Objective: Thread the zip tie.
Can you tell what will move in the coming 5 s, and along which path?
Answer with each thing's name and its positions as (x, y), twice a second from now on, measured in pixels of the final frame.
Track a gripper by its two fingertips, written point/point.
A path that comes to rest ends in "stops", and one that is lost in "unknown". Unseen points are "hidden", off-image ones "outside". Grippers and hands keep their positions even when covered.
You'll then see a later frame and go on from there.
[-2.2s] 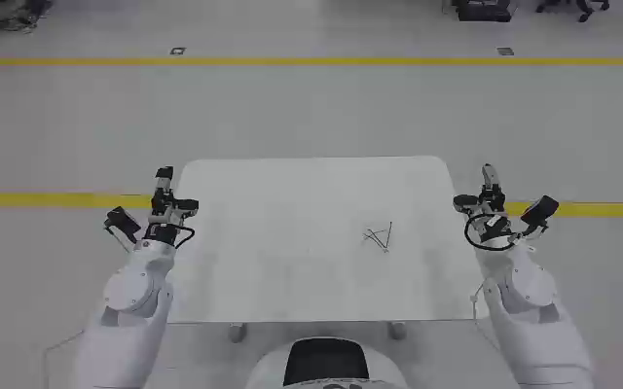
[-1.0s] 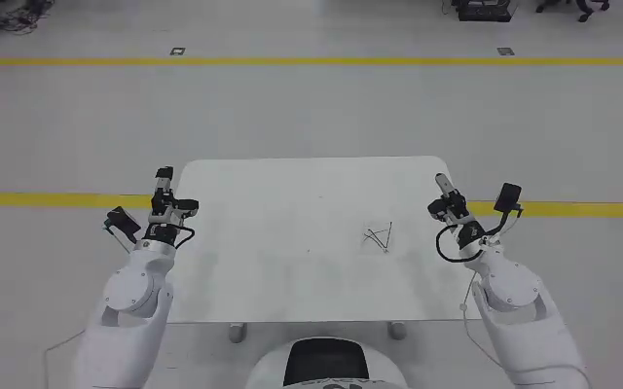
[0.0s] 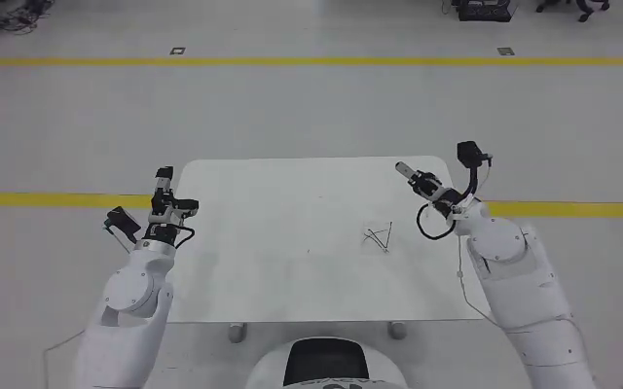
robot's right gripper: (396, 164)/(421, 181) (364, 188)/(402, 186) (360, 199)/(401, 184) (354, 215)/(392, 191) (354, 223)/(388, 192) (355, 226)/(389, 197) (355, 231)/(388, 202) (355, 234)/(389, 205) (354, 238)/(388, 210) (354, 241)/(387, 213) (357, 247)/(389, 219)

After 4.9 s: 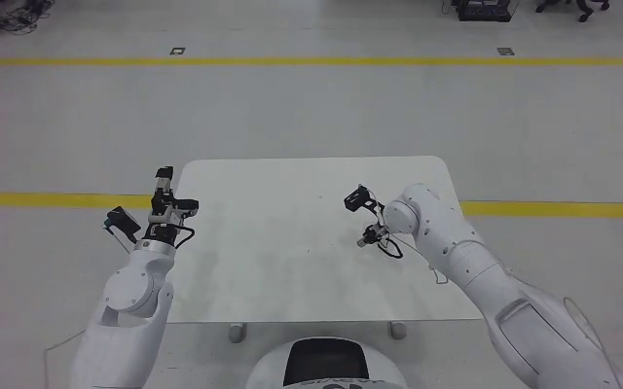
robot's right gripper: (356, 246)/(388, 219) (358, 247)/(389, 218) (356, 248)/(387, 220) (356, 246)/(387, 217) (364, 241)/(382, 225) (367, 241)/(377, 232) (367, 240)/(374, 234) (368, 243)/(374, 237) (367, 243)/(373, 238) (363, 246)/(371, 239) (368, 243)/(370, 241)

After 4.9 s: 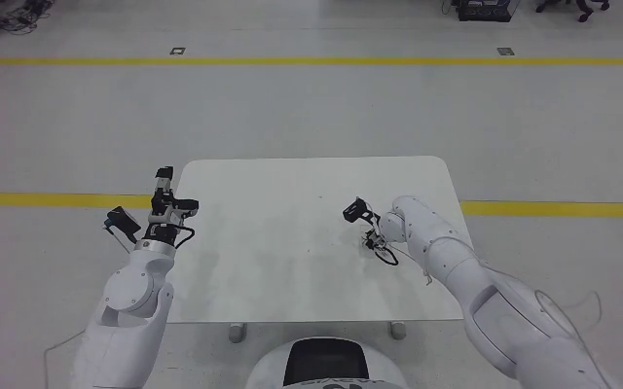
black zip tie: (376, 240) (375, 240) (374, 240) (373, 240) (373, 240) (370, 236) (369, 236) (365, 243) (362, 249) (363, 254) (366, 257)
robot's right gripper: (368, 244)/(370, 241) (367, 244)/(372, 239) (366, 245)/(372, 240) (367, 245)/(370, 243) (369, 238)/(369, 238) (366, 230)/(366, 230) (364, 226)/(364, 226) (362, 228)/(362, 227) (359, 241)/(359, 241) (363, 249)/(363, 249) (363, 252)/(363, 252)

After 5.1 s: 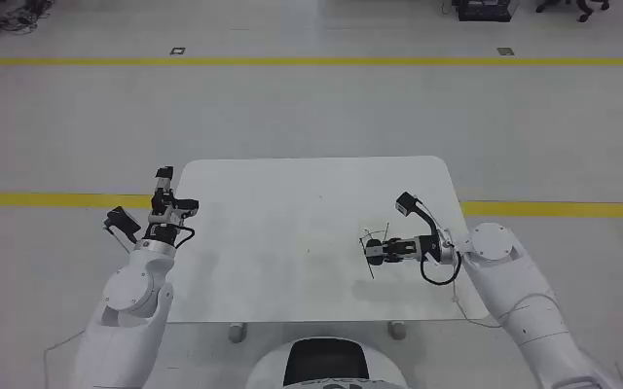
black zip tie: (367, 258) (355, 248) (352, 245) (351, 239) (349, 234) (345, 229) (343, 226) stops
robot's left gripper: (189, 202)/(166, 169) (214, 206)/(199, 174) (235, 209)/(226, 179) (294, 223)/(306, 196) (314, 236)/(326, 210) (323, 234)/(335, 208) (324, 236)/(333, 211) (330, 237)/(337, 212) (331, 237)/(338, 212) (333, 238)/(340, 212) (335, 239)/(343, 215)
robot's right gripper: (363, 252)/(363, 252) (354, 241)/(354, 242) (351, 238)/(351, 238) (351, 232)/(351, 232) (348, 228)/(348, 228) (347, 225)/(347, 225) (345, 220)/(345, 221) stops

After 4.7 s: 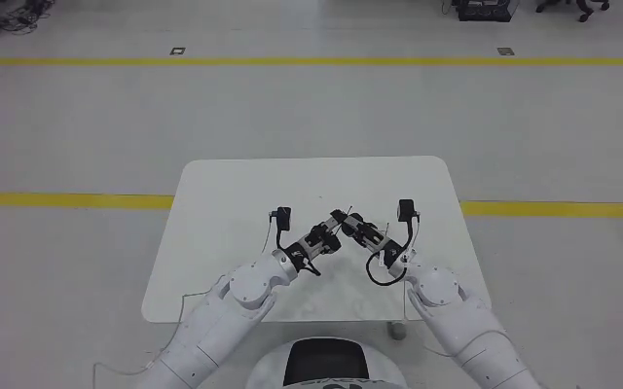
black zip tie: (341, 224) (344, 223) (345, 223) (345, 223) (344, 223) (339, 224) (333, 236) (333, 249) (340, 267) (349, 275) (356, 271)
robot's left gripper: (334, 238)/(342, 214) (337, 235)/(344, 216) (341, 230)/(345, 220) (343, 227)/(344, 224) (343, 225)/(343, 225) (336, 227)/(336, 227) (332, 232)/(332, 232) (330, 251)/(330, 251) (332, 280)/(332, 280) (348, 275)/(348, 275) (351, 274)/(351, 274)
robot's right gripper: (344, 217)/(344, 217) (347, 215)/(347, 215) (348, 216)/(348, 216) (348, 215)/(348, 215) (347, 216)/(347, 217) (352, 216)/(352, 230) (357, 218)/(357, 238) (359, 237)/(359, 253) (370, 245)/(368, 264) stops

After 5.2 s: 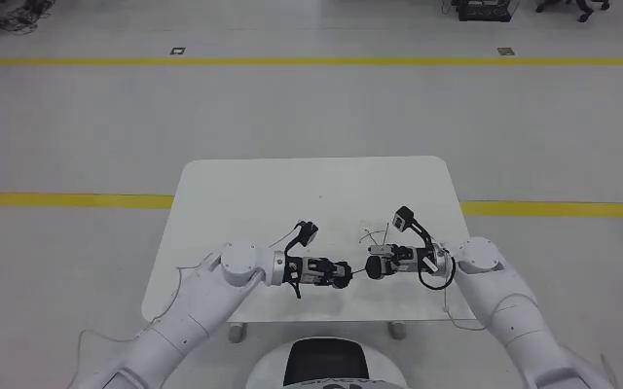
black zip tie: (356, 271) (356, 272) (356, 271) (356, 271) (356, 271) (356, 271) (356, 271) (356, 271) (356, 269) (354, 266) (354, 255)
robot's left gripper: (351, 274)/(351, 274) (351, 274)/(351, 274) (351, 274)/(351, 274) (351, 274)/(351, 274) (351, 274)/(351, 274) (351, 274)/(351, 274) (351, 274)/(351, 274) (351, 274)/(351, 274) (342, 281)/(356, 266) (337, 282)/(355, 261) (340, 261)/(351, 237)
robot's right gripper: (371, 247)/(366, 268) (370, 247)/(365, 270) (379, 246)/(372, 269) (375, 251)/(370, 269) (370, 255)/(369, 263) (369, 258)/(368, 264) (371, 263)/(371, 265) (371, 264)/(371, 264) (369, 261)/(369, 262) (367, 258)/(367, 259) (369, 249)/(369, 249)

